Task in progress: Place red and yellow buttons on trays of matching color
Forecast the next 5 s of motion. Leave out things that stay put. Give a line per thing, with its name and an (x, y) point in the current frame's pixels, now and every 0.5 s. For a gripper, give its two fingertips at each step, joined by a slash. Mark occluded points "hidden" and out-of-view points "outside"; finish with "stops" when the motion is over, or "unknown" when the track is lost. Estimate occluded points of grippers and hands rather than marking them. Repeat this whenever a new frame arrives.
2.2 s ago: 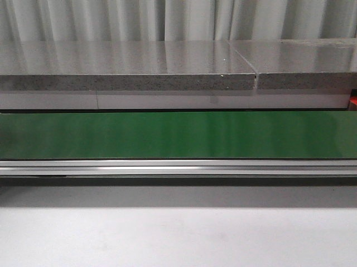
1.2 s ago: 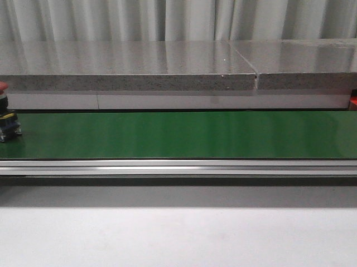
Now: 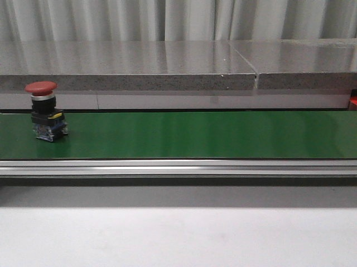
red mushroom push button: (47, 112) (66, 112) (85, 111) (104, 111) (123, 111) (142, 111) (164, 111) (184, 111) (204, 111) (224, 111) (244, 110)
yellow mushroom push button: hidden hidden hidden hidden hidden hidden hidden (1, 118) (8, 114) (25, 114) (44, 114)

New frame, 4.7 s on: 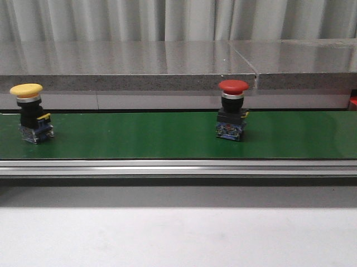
red mushroom push button: (232, 111) (252, 110) (273, 110) (294, 110) (311, 105) hidden hidden hidden hidden hidden hidden
yellow mushroom push button: (32, 114) (51, 113) (71, 113) (92, 113) (113, 113) (132, 113) (152, 112) (173, 112) (192, 112) (211, 112) (231, 112)
robot's right gripper: outside outside (328, 62)/outside (291, 96)/(320, 98) (293, 98)/(311, 99) outside outside outside outside outside (345, 48)/outside

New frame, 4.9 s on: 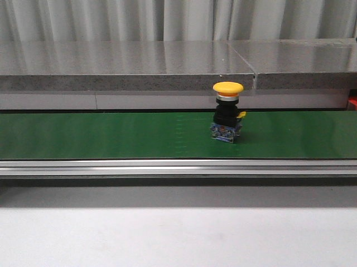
yellow mushroom push button: (227, 112) (249, 112) (271, 112) (289, 112) hidden hidden hidden hidden hidden hidden hidden
robot's right gripper: outside (313, 76)/(335, 82) (287, 82)/(306, 82) (275, 98)/(288, 97) (321, 73)/(336, 70) outside outside outside outside outside outside

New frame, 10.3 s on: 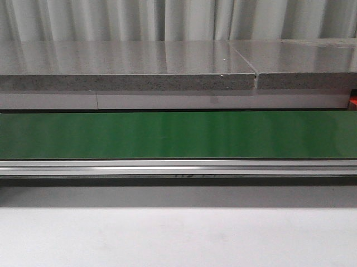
red mushroom push button: hidden hidden hidden hidden hidden (0, 117) (2, 113) (13, 111) (33, 110) (54, 110) (75, 110)

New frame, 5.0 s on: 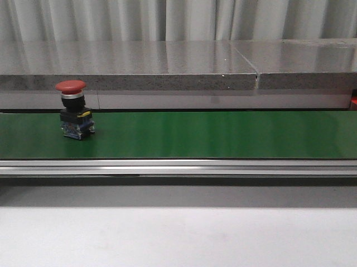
red mushroom push button: (75, 110) (94, 110) (114, 110) (134, 110) (154, 110) (175, 110) (196, 110) (217, 109) (238, 109) (259, 109) (278, 109)
yellow mushroom push button: hidden hidden hidden hidden hidden (1, 116) (10, 113) (30, 113) (51, 113) (71, 113) (90, 112)

